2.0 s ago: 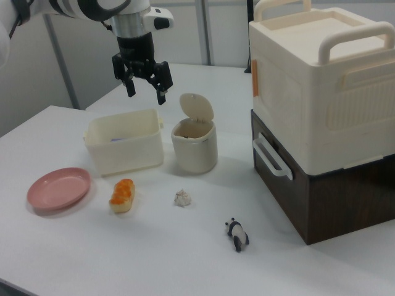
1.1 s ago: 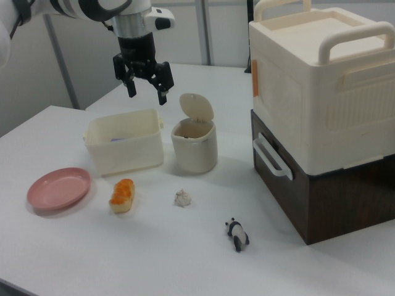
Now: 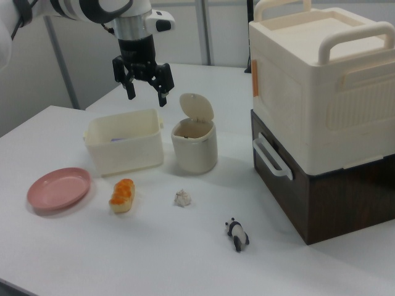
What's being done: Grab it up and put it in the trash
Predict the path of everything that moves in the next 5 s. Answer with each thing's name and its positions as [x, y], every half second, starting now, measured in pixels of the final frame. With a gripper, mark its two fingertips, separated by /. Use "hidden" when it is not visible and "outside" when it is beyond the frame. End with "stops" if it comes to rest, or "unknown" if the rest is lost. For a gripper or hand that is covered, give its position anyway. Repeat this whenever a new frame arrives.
crumpled white paper ball: [183, 198] [183, 198] [183, 198] [183, 198] [183, 198] [183, 198] [183, 198] [184, 198] [188, 198] [186, 170] [182, 136]
gripper: [163, 105]/[134, 99] [163, 107]/[135, 101] [164, 112]/[136, 106] [180, 134]/[152, 129] [200, 154]/[175, 154] [194, 174]/[171, 177] [195, 188]/[173, 193] [193, 192]/[174, 196] [188, 197]/[183, 198] [185, 186]/[184, 187] [177, 139]/[176, 139]

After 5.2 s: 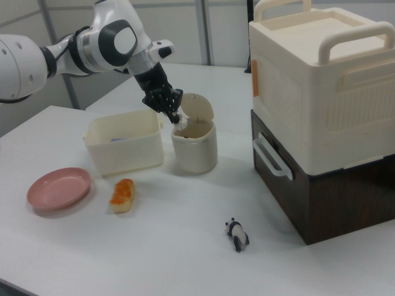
crumpled white paper ball: [180, 121] [193, 126] hidden hidden hidden hidden hidden hidden hidden hidden hidden
gripper: [177, 122]/[176, 122] [190, 126]/[189, 126] [190, 125]/[187, 124] [193, 125]/[179, 123] [189, 130]/[168, 132] [191, 111]/[161, 108] [185, 110]/[158, 105] [175, 100]/[149, 94] [173, 102]/[147, 96] [168, 103]/[142, 97] [158, 105]/[133, 99]

